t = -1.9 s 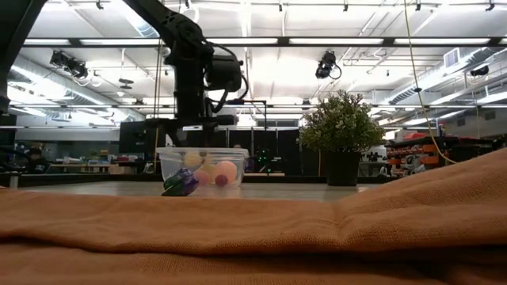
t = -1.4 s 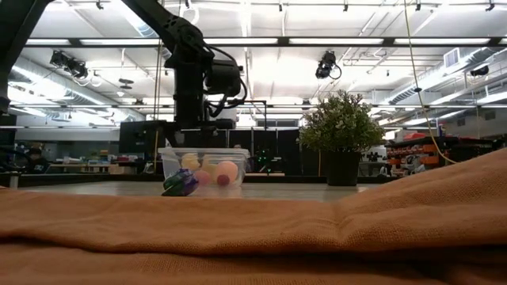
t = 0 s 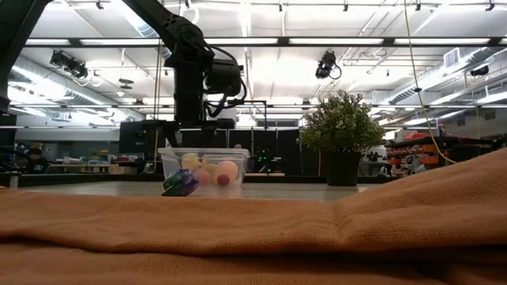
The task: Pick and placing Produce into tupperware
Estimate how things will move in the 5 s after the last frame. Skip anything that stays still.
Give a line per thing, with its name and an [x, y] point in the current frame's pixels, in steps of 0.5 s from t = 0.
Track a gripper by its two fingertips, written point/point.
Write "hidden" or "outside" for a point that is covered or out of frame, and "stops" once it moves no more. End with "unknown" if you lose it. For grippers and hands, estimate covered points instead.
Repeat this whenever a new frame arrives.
yellow toy pear: [193, 162] [185, 177] stops
robot's left gripper: [182, 166]/[198, 166] [179, 166]/[199, 166] [184, 166]/[202, 165] [191, 139]/[208, 138] [198, 99]/[209, 93] [180, 85]/[181, 72] [144, 65]/[117, 57] [152, 67]/[127, 66] [175, 118]/[154, 117] [205, 125]/[180, 129] [199, 149]/[160, 152]

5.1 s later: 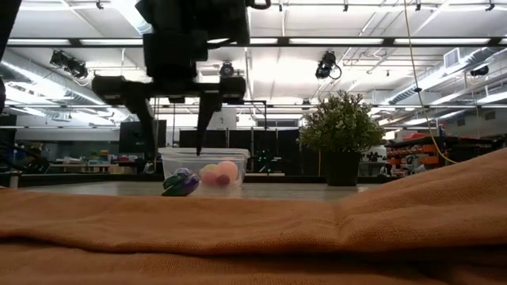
purple toy eggplant: [181, 183] [184, 183] [186, 183] [187, 183] [188, 183] [189, 183] [189, 182] [189, 182] [206, 152] [228, 115] [248, 90]
robot's left gripper: [197, 153]/[156, 155] [204, 165]/[162, 168] [208, 177]/[165, 181] [210, 183]/[169, 187] [207, 184]/[172, 186] [202, 183]/[171, 186] [198, 184]/[175, 185] [200, 183]/[179, 185] [210, 164]/[190, 165] [241, 113]/[223, 114] [259, 87]/[247, 86]

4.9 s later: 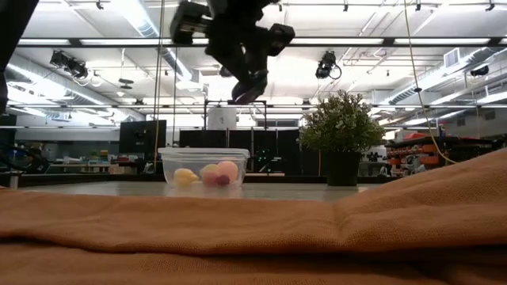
purple toy eggplant: [249, 88] [243, 97] [231, 108] [211, 118] [204, 132] [205, 147] [202, 156] [197, 164] [198, 165] [199, 165] [201, 170]
yellow toy pear: [185, 177] [185, 177] [185, 177] [185, 177] [185, 177] [185, 177] [185, 177] [185, 177] [170, 177] stops
clear plastic container: [204, 167] [204, 167] [204, 167] [204, 167] [204, 167] [204, 167] [204, 167] [204, 167] [193, 168] stops
round pink fruit: [210, 178] [210, 178] [210, 178] [210, 178] [210, 178] [210, 178] [210, 178] [210, 178] [198, 178] stops
small dark red fruit: [223, 180] [223, 180] [223, 180] [223, 180] [223, 180] [223, 180] [223, 180] [223, 180] [210, 180] stops
robot's left gripper: [261, 87]/[247, 86] [252, 95]/[245, 94] [238, 108]/[235, 107] [211, 116]/[213, 114] [200, 137]/[205, 135] [208, 150]/[213, 149] [211, 151]/[217, 150] [195, 162]/[201, 161] [196, 168]/[202, 167] [199, 167]/[206, 167] [204, 167]/[212, 166]

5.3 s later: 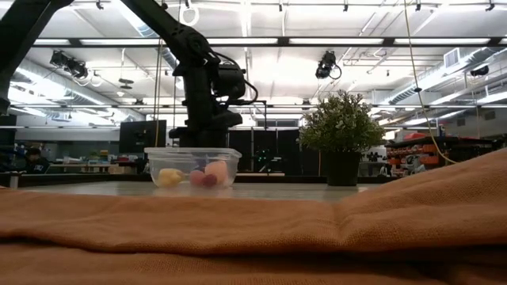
robot's left gripper: [203, 167]/[213, 166] [204, 167]/[215, 165] [215, 145]/[224, 142] [213, 108]/[219, 103] [215, 97]/[217, 90] [206, 93]/[205, 86] [206, 29]/[205, 21] outside outside outside outside

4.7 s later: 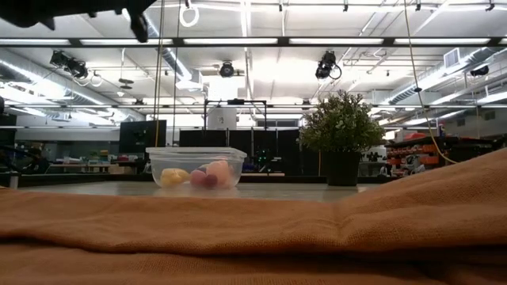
robot's left gripper: outside [152, 12]/[152, 12] [137, 24]/[137, 22] [131, 29]/[131, 29] [131, 55]/[131, 55] [134, 83]/[134, 82] [136, 80]/[134, 77] stops
robot's right gripper: outside outside outside outside outside outside outside outside outside outside [361, 4]/[361, 4]

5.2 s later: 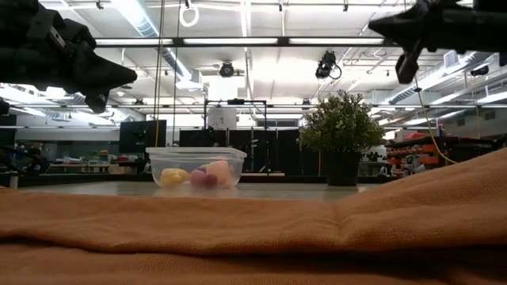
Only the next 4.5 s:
robot's right gripper: [368, 22]/[368, 22] [375, 44]/[375, 44] outside outside [397, 43]/[397, 43] [397, 67]/[397, 67] [399, 79]/[398, 79] [401, 57]/[401, 58] stops

